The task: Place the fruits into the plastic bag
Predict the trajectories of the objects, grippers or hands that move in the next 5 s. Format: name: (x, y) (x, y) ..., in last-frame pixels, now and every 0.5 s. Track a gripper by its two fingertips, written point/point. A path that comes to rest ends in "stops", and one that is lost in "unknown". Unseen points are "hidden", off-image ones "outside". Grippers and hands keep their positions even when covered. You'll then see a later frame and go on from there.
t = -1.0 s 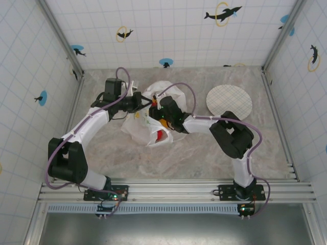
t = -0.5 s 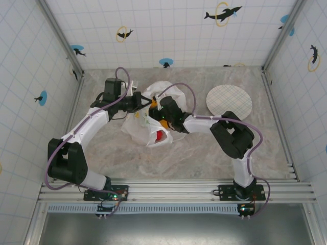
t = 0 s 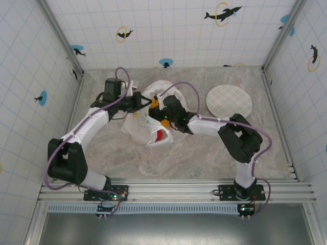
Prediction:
white plastic bag: (155, 113) (156, 113) (156, 113) (156, 114) (156, 114) (157, 113) (162, 107) (163, 105) (164, 105) (165, 105) (167, 106)
yellow-orange fruit: (155, 104) (156, 106) (155, 105) (155, 105) (154, 105) (154, 105) (169, 106) (171, 106) (169, 105) (166, 105) (165, 104)
orange: (165, 122) hidden hidden hidden (163, 123) (164, 122) (169, 115) (169, 112) (171, 111) (175, 110) (178, 110)
red fruit: (159, 134) (159, 134) (159, 134) (159, 134) (158, 133) (160, 132) (165, 125) (167, 121) hidden hidden hidden
green fruit: hidden (153, 116) (153, 116) (153, 116) (154, 116) (155, 116) (158, 122) (159, 123) hidden hidden hidden
red strawberry: hidden (150, 113) (149, 113) (149, 113) (148, 113) (149, 112) (156, 115) (158, 116) hidden hidden hidden
red fruit with green leaves: hidden hidden hidden hidden (169, 108) (169, 106) (178, 104) stops
robot's left gripper: (151, 102)/(151, 102) (151, 103)/(151, 103) (150, 102)/(150, 102) (149, 102)/(149, 102) (149, 101)/(149, 101) (149, 102)/(149, 102) (148, 94)/(148, 94) (145, 93)/(145, 93) (144, 94)/(144, 94) (142, 97)/(143, 97) (132, 94)/(140, 90)
robot's right gripper: (145, 111)/(158, 104) (150, 119)/(162, 110) (162, 122)/(173, 112) (185, 113)/(198, 107) (182, 126)/(192, 125) (185, 125)/(185, 125) (184, 104)/(184, 104) (183, 99)/(183, 99) (182, 93)/(182, 93) (182, 99)/(184, 99) (183, 94)/(197, 92)

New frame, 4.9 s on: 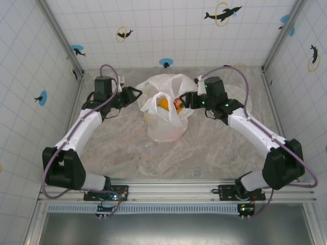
white plastic bag: (167, 106) (170, 107) (173, 107) (177, 107) stops
robot's left gripper: (136, 97)/(141, 93) (120, 93)/(132, 88) (108, 111)/(122, 103) (93, 128)/(109, 120) (94, 133)/(111, 129) (96, 130)/(112, 126) stops
robot's right gripper: (180, 97)/(193, 96) (198, 85)/(216, 83) (218, 101)/(239, 101) (231, 128)/(250, 131) (229, 133)/(247, 136) (228, 126)/(246, 129) stops

